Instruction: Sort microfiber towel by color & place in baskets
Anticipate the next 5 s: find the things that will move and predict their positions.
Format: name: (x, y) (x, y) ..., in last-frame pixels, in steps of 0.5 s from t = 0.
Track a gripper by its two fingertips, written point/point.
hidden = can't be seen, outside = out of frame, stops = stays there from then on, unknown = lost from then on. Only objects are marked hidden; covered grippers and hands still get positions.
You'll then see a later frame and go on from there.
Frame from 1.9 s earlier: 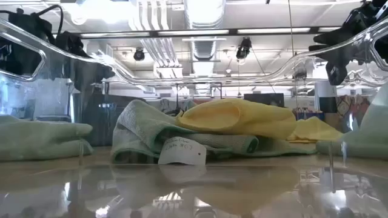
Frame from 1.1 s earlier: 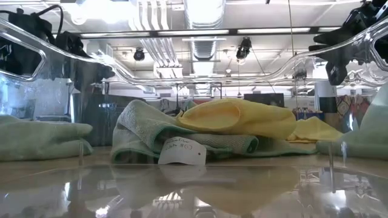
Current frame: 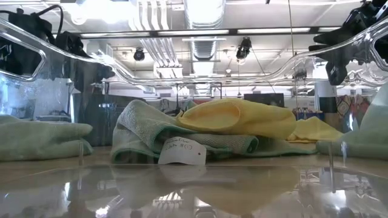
robot's left gripper: (115, 73)/(113, 68) (115, 73)/(113, 68) (115, 73)/(113, 68) (115, 73)/(113, 68) (115, 73)/(113, 68) (115, 73)/(113, 68) (115, 73)/(114, 69) (115, 57)/(114, 50) (113, 6)/outside outside outside
robot's right gripper: (311, 56)/(307, 62) (311, 56)/(307, 62) (311, 56)/(307, 62) (311, 56)/(307, 62) (311, 56)/(307, 62) (311, 56)/(307, 62) (311, 56)/(307, 62) (310, 48)/(307, 55) (311, 19)/(307, 26) outside/(313, 5) (311, 5)/(310, 11)

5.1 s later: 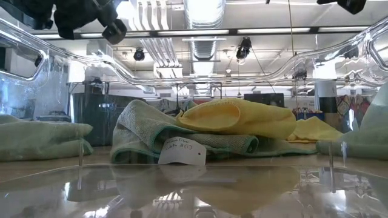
robot's left gripper: outside outside (105, 12)/(102, 4) (79, 34)/(78, 27) (59, 62)/(59, 54) (40, 87)/(41, 78) (53, 79)/(52, 69) (36, 78)/(35, 69) (37, 99)/(34, 96) (35, 119)/(32, 120) (36, 132)/(28, 135)
robot's right gripper: (310, 6)/(310, 12) (309, 17)/(309, 21) (309, 18)/(309, 22) (309, 18)/(309, 22) (309, 18)/(309, 22) (309, 18)/(309, 22) (309, 18)/(309, 22) (309, 18)/(309, 23) (306, 23)/(306, 27) (311, 27)/(311, 30) (314, 29)/(313, 32)

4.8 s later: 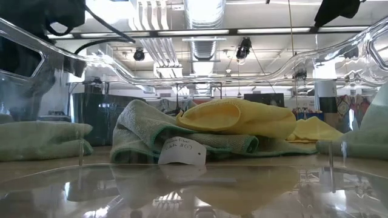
light green towel: (39, 140) (39, 143) (40, 145) (42, 144) (81, 112) (113, 84) (121, 68) (110, 68) hidden hidden hidden
robot's left gripper: (32, 127)/(25, 130) (38, 142)/(29, 150) (29, 155)/(20, 167) (33, 155)/(30, 159) (84, 104)/(84, 104) (124, 34)/(125, 34) (127, 27)/(128, 28) (111, 40)/(112, 41) (109, 50)/(112, 52) (125, 54)/(131, 55) (158, 87)/(163, 86)
robot's right gripper: (312, 28)/(312, 31) (318, 32)/(318, 35) (321, 34)/(320, 37) stops

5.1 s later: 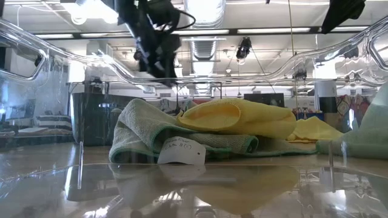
light green towel: (189, 116) hidden hidden hidden hidden (180, 84) (132, 71) (105, 74) (101, 86) (108, 93) (118, 97)
robot's left gripper: (170, 86)/(175, 84) (189, 101)/(193, 100) (192, 117)/(195, 117) (192, 119)/(194, 119) (193, 118)/(193, 118) (176, 57)/(177, 57) (119, 12)/(119, 12) (86, 19)/(86, 19) (90, 53)/(91, 53) (105, 40)/(111, 41) (155, 50)/(160, 48)

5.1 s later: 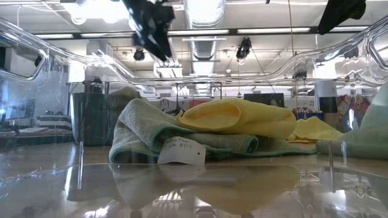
yellow towel: (238, 119) (238, 119) (238, 119) (238, 119) (238, 119) (239, 120) (240, 121) (238, 122) (238, 123) (219, 120) (191, 105)
green towel with white tag: (189, 137) (189, 137) (189, 137) (189, 137) (189, 137) (189, 137) (189, 137) (188, 137) (187, 137) (173, 137) (166, 137)
robot's left gripper: (165, 59)/(169, 57) (176, 74)/(180, 71) (174, 71)/(179, 69) (167, 66)/(171, 64) (162, 67)/(165, 66) (159, 67)/(162, 68) (156, 68)/(158, 69) (153, 70)/(156, 69) (152, 70)/(157, 69) (152, 69)/(156, 69) (151, 68)/(153, 69)
robot's right gripper: (315, 36)/(316, 38) (316, 38)/(317, 40) (309, 55)/(310, 56) (290, 91)/(293, 89) (249, 105)/(252, 104) (234, 118)/(237, 117) (236, 131)/(239, 130) (233, 141)/(238, 138) (235, 161)/(239, 157) (215, 136)/(215, 136) (189, 104)/(190, 104)

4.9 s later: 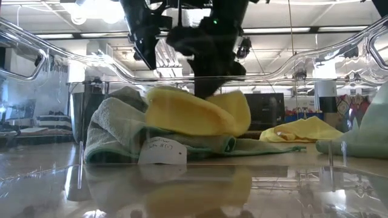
yellow towel: (198, 113) (165, 76) (196, 61) (222, 48) (235, 47) (221, 93) (209, 124) stops
robot's left gripper: (153, 69)/(154, 69) (149, 69)/(149, 70) (145, 72)/(146, 74) (144, 76)/(148, 77) (145, 75)/(150, 76) (146, 75)/(150, 76) (144, 76)/(149, 76) (142, 76)/(144, 77) (140, 73)/(139, 74) (134, 53)/(133, 54) (124, 38)/(125, 37)
robot's right gripper: (195, 112)/(195, 112) (165, 51)/(165, 51) outside outside outside outside outside (232, 54)/(236, 56) (220, 96)/(224, 94) (188, 104)/(192, 104) (164, 99)/(171, 102)

